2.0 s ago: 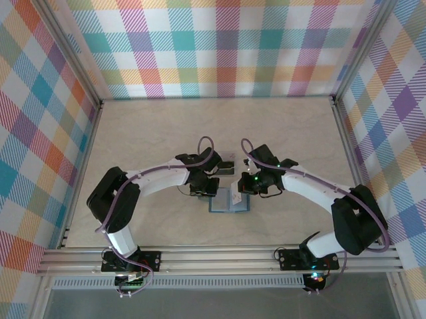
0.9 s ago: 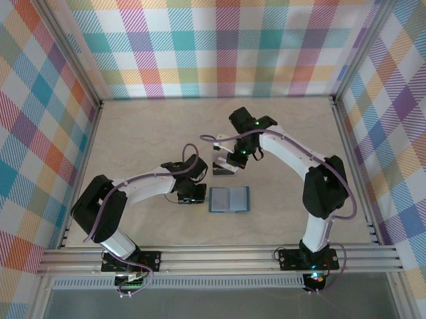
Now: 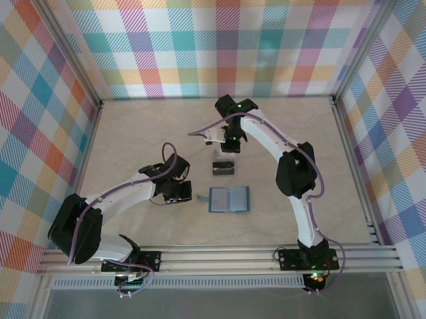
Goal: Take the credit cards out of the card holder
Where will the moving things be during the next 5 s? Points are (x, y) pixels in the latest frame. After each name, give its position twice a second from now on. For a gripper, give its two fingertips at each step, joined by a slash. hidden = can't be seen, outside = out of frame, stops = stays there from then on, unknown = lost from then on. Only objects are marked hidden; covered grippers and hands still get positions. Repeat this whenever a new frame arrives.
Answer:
robot's left gripper: (187, 198)/(188, 197) (186, 197)/(187, 197) (187, 198)/(188, 197) (195, 196)/(196, 196) (207, 195)/(208, 195) (208, 199)/(209, 199) stops
robot's right gripper: (226, 150)/(226, 150) (226, 157)/(226, 154) (226, 150)/(226, 147) (224, 153)/(225, 151) (230, 164)/(231, 164) (228, 177)/(228, 177) (217, 190)/(217, 190) (211, 194)/(212, 194) (211, 196)/(212, 196) (213, 199)/(215, 200) (221, 198)/(228, 198)

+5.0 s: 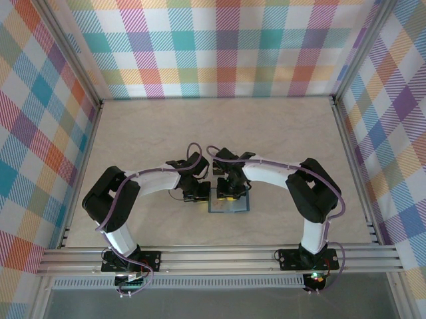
robot's left gripper: (206, 200)/(207, 200) (206, 200)/(207, 200) (207, 199)/(207, 199) (213, 198)/(214, 198) (221, 196)/(221, 196) (239, 194)/(239, 194) (239, 202)/(239, 202) (237, 196)/(237, 196) (218, 197)/(218, 197) (211, 199)/(211, 199) (210, 200)/(211, 200)
robot's right gripper: (221, 198)/(228, 198) (229, 198)/(240, 197) (231, 197)/(241, 196) (232, 199)/(243, 199) (237, 200)/(248, 199) (255, 196)/(266, 195) (256, 191)/(267, 192) (249, 190)/(259, 191) (232, 191)/(236, 192) (222, 197)/(226, 199) (221, 198)/(226, 200)

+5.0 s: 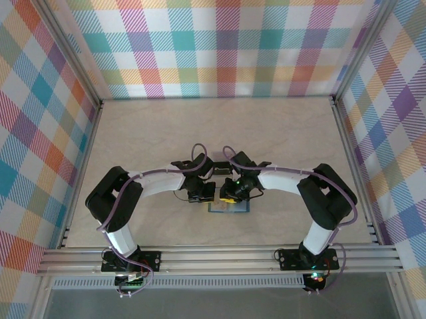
white patterned credit card: (220, 199) (222, 199) (222, 199) (222, 199) (221, 199) (220, 198) (221, 197) (226, 196) (235, 196) (237, 189) (233, 174)
robot's right gripper: (222, 198)/(226, 199) (224, 197)/(229, 198) (225, 197)/(230, 198) (224, 198)/(229, 199) (223, 198)/(228, 200) (222, 196)/(225, 197) (224, 195)/(224, 195) (231, 194)/(231, 194) (240, 194)/(240, 194) (241, 187)/(241, 187) (234, 172)/(235, 172)

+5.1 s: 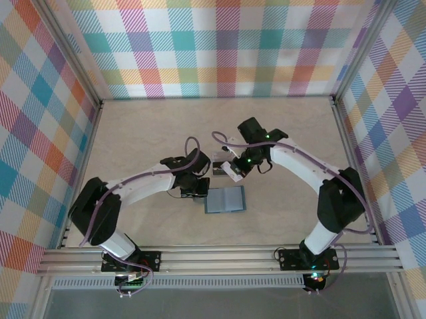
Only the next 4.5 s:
white patterned credit card: (232, 171) (229, 159) (226, 155) (225, 158) stops
robot's left gripper: (203, 194)/(204, 194) (188, 198)/(190, 198) (183, 195)/(186, 195) (183, 195)/(185, 195) (183, 196)/(186, 195) (171, 189)/(193, 188) (142, 168)/(166, 166) (132, 164)/(154, 162) (136, 161)/(157, 158) (136, 158)/(158, 156)
robot's right gripper: (234, 169)/(234, 169) (231, 153)/(231, 153) (228, 152)/(228, 151) (228, 158)/(227, 157) (228, 155)/(228, 148) (237, 166)/(248, 145) (274, 164)/(296, 156) (284, 154)/(306, 155) (281, 154)/(303, 154) (281, 153)/(302, 153)

